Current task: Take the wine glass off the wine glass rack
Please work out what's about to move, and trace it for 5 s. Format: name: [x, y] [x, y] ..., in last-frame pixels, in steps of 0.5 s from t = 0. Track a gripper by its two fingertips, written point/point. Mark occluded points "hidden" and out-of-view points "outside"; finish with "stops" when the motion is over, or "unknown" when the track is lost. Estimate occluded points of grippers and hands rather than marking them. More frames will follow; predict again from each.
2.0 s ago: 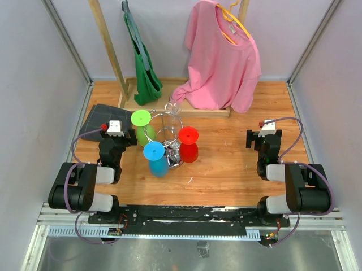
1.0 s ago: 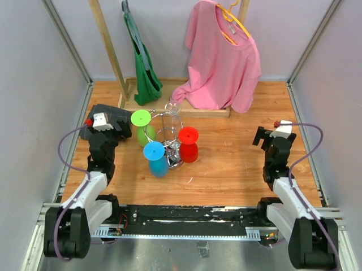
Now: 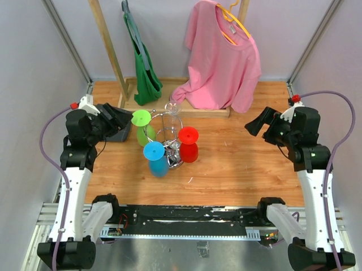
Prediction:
green wine glass: [144, 130] [144, 130] [144, 130] [144, 130] [144, 130] [144, 130] [144, 129] [144, 126] [140, 122] [138, 119] [131, 113]
robot's left gripper: [120, 122]/[131, 115] [124, 125]/[129, 117] [129, 124]/[132, 117] [133, 120]/[134, 116] [133, 119]/[134, 116] [132, 119]/[133, 116] [131, 120]/[132, 119] [132, 120]/[132, 120] [129, 114]/[129, 114] [126, 111]/[126, 111] [119, 107]/[119, 107]
robot's right gripper: [247, 126]/[264, 133] [244, 137]/[261, 145] [242, 138]/[259, 146] [241, 134]/[258, 142] stops

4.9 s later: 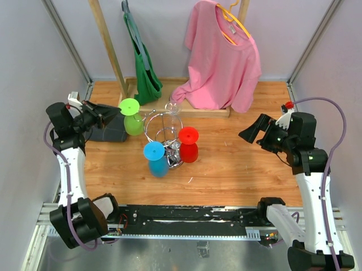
green wine glass: [132, 117] [120, 77] [159, 60] [189, 86] [218, 113] [223, 126] [226, 137] [227, 143] [231, 148] [232, 147] [271, 112]
robot's left gripper: [120, 109]/[120, 109] [109, 75]/[109, 75] [147, 64]/[147, 64] [173, 94]/[173, 94] [205, 126]/[205, 126] [205, 148]/[205, 148] [202, 157]/[202, 157] [200, 163]/[200, 163] [201, 163]/[201, 163] [207, 148]/[196, 169] [196, 75]/[206, 108]
robot's right gripper: [240, 134]/[257, 141] [239, 125]/[256, 131] [242, 107]/[258, 112] [241, 98]/[256, 102] [239, 89]/[251, 94] [236, 107]/[245, 110] [234, 121]/[241, 122] [233, 131]/[239, 131] [229, 140]/[230, 140] [228, 143]/[228, 143] [266, 101]/[267, 101]

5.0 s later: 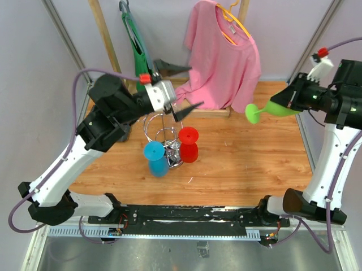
green wine glass: [275, 109] [289, 134] [286, 127] [281, 131] stops
robot's left gripper: [192, 68]/[204, 101] [143, 46]/[166, 64] [136, 66]/[158, 81] [135, 71]/[157, 85] [139, 74]/[160, 88] [133, 76]/[154, 87] [105, 89]/[125, 89] [121, 124]/[135, 122] [138, 150]/[144, 144] [142, 152]/[146, 147] [144, 156]/[147, 152]
robot's right gripper: [272, 99]/[273, 99] [286, 125]/[287, 125] [282, 117]/[282, 118] [275, 124]/[276, 124] [273, 121]/[282, 124] [283, 108]/[302, 114] [244, 123]/[261, 126] [226, 131]/[247, 134] [229, 131]/[251, 134] [232, 133]/[254, 136] [233, 135]/[255, 138]

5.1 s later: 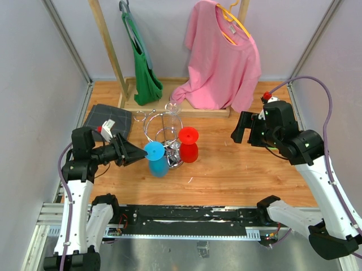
blue wine glass: [157, 159] [156, 159] [156, 156] [157, 154] [156, 153] [155, 153] [151, 154] [146, 155] [141, 152] [127, 128] [116, 92]
robot's left gripper: [145, 156]/[147, 152] [146, 155]/[147, 153] [147, 154]/[147, 154] [147, 151]/[147, 151] [147, 149]/[147, 149] [145, 150]/[145, 150] [142, 153]/[142, 153] [139, 155]/[139, 155] [135, 153]/[135, 153] [126, 136]/[126, 136] [113, 98]/[113, 98]
robot's right gripper: [233, 135]/[255, 138] [233, 135]/[255, 138] [232, 136]/[255, 139] [232, 137]/[255, 140] [233, 137]/[255, 140] [233, 137]/[255, 140] [232, 137]/[255, 140] [232, 138]/[254, 140] [231, 139]/[253, 140] [231, 138]/[253, 139] [230, 129]/[252, 130]

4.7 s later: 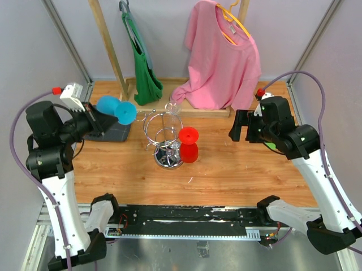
blue wine glass: [116, 110] [139, 93] [186, 96] [221, 109] [222, 132] [222, 149] [224, 155] [225, 156] [227, 155] [247, 126] [259, 119]
robot's left gripper: [117, 117]/[117, 117] [123, 83]/[123, 83] [168, 89]/[168, 89] [199, 126]/[199, 126] [203, 149]/[203, 149] [191, 165]/[191, 165] [191, 168]/[191, 168] [193, 167]/[193, 167] [198, 158]/[187, 173] [201, 115]/[199, 145] [184, 72]/[202, 105]
robot's right gripper: [230, 134]/[253, 134] [231, 122]/[253, 123] [242, 114]/[266, 116] [266, 103]/[294, 108] [261, 107]/[288, 110] [243, 117]/[265, 117] [231, 136]/[244, 136] [224, 150]/[234, 151] [226, 156]/[226, 156] [244, 120]/[244, 120] [251, 117]/[251, 117]

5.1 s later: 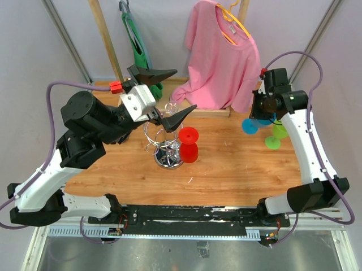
blue wine glass: [261, 120] [259, 131] [263, 135] stops
pink t-shirt on hanger: [219, 63] [219, 63] [219, 63] [219, 63] [219, 63] [219, 63] [216, 61] [211, 58] [217, 62] stops
robot's left gripper: [177, 71]/[197, 103] [175, 74]/[195, 105] [175, 76]/[195, 107] [176, 79]/[195, 110] [159, 68]/[181, 93] [103, 76]/[128, 82] [115, 102]/[132, 101] [118, 104]/[134, 102] [119, 103]/[135, 102] stops
robot's right gripper: [251, 117]/[252, 117] [249, 130]/[250, 130] [255, 131]/[256, 132] [252, 126]/[258, 127] [258, 96]/[272, 100] [208, 105]/[219, 108] [189, 91]/[196, 95] [185, 99]/[190, 102] [184, 104]/[189, 107] [179, 103]/[184, 106] [181, 107]/[185, 110]

